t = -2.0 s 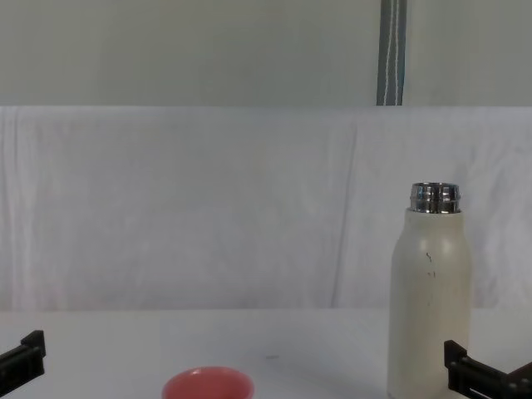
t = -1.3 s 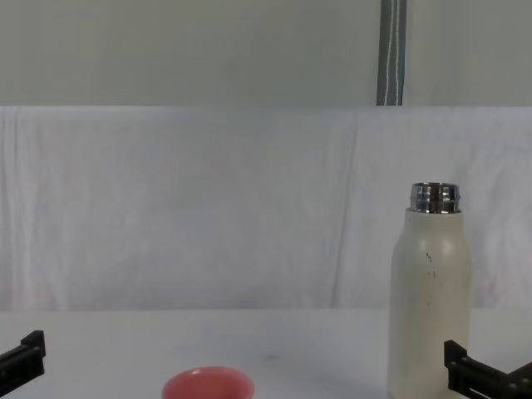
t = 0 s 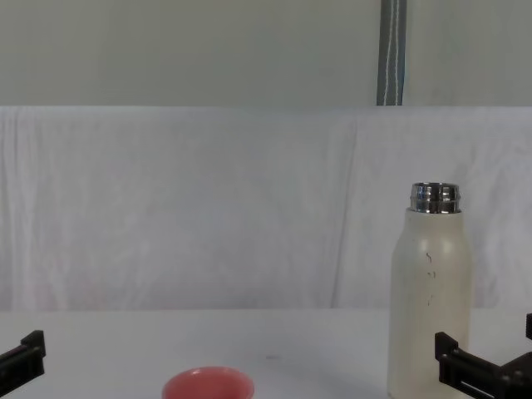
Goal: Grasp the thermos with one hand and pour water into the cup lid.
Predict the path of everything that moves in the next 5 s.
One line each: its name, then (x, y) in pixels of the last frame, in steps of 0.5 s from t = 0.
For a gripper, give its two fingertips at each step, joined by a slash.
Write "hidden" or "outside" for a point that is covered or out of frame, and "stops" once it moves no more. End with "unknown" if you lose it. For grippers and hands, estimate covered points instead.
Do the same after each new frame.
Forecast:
robot's right gripper: (437, 333)/(524, 320) (439, 320)/(526, 308) (438, 309)/(524, 298) (434, 317)/(517, 307) (429, 321)/(508, 314) (423, 324)/(498, 317) (415, 320)/(488, 313) (410, 324)/(481, 316) (400, 325)/(469, 318) (401, 326)/(469, 320) (397, 325)/(464, 320)

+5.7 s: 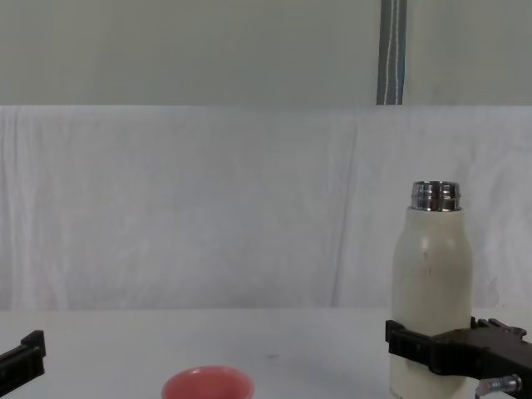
cream thermos: (431, 300) (432, 300) (432, 300) (432, 300) (447, 294) (468, 287) (465, 292) (437, 294) (391, 294) (376, 293) (371, 295)
robot's right gripper: (386, 322)/(452, 318) (388, 322)/(451, 318) (388, 322)/(451, 318) (388, 321)/(451, 318) (390, 315)/(454, 311) (423, 307)/(488, 296) (434, 315)/(499, 285) (402, 322)/(461, 273) (358, 330)/(410, 271) (348, 331)/(397, 269) (346, 331)/(393, 265)

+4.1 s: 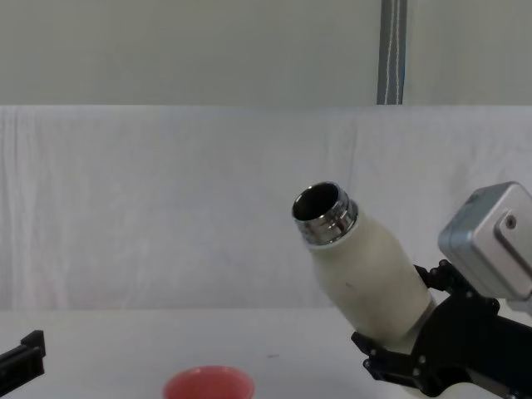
cream thermos: (382, 293) (375, 293) (370, 296) (364, 299) (361, 303) (358, 308) (342, 306) (331, 303) (327, 298) (327, 293) (329, 293)
robot's right gripper: (354, 331)/(405, 271) (347, 331)/(396, 268) (346, 332)/(392, 265) (343, 335)/(384, 263) (352, 337)/(386, 264) (344, 342)/(373, 267) (332, 340)/(357, 266) (322, 335)/(345, 262) (319, 330)/(340, 257) (320, 323)/(340, 251) (324, 321)/(342, 249)

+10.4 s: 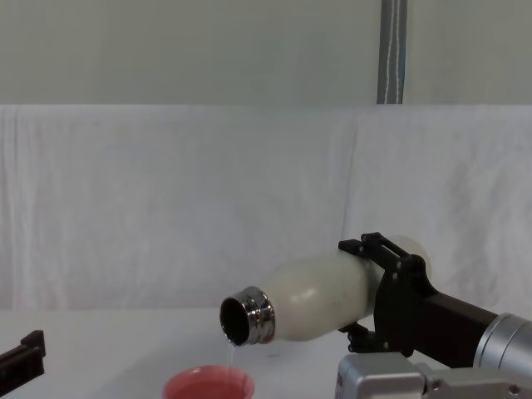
cream thermos: (331, 292) (331, 292) (330, 293) (340, 283) (351, 273) (364, 264) (388, 255) (416, 254) (446, 258) (456, 270) (465, 283)
robot's right gripper: (329, 315)/(339, 244) (327, 315)/(338, 244) (327, 317)/(339, 246) (328, 318)/(343, 246) (334, 308)/(360, 236) (343, 303)/(383, 237) (357, 291)/(408, 236) (384, 277)/(441, 235) (406, 278)/(467, 252) (421, 284)/(483, 266) (421, 300)/(483, 289)

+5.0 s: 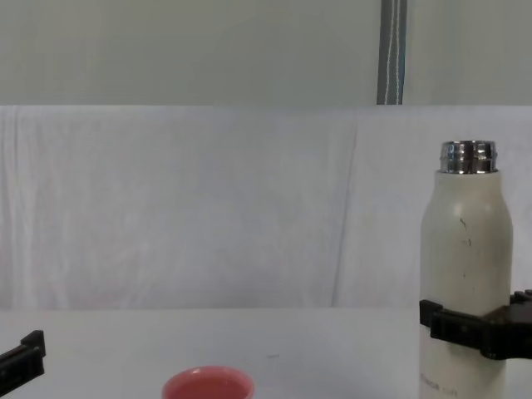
cream thermos: (465, 283) (452, 293) (440, 292) (434, 296) (429, 300) (423, 302) (418, 304) stops
robot's right gripper: (420, 301)/(483, 291) (407, 313)/(469, 306) (396, 312)/(457, 305) (390, 320)/(451, 313) (387, 322)/(448, 316) (380, 325)/(440, 319) (375, 329)/(436, 322) stops

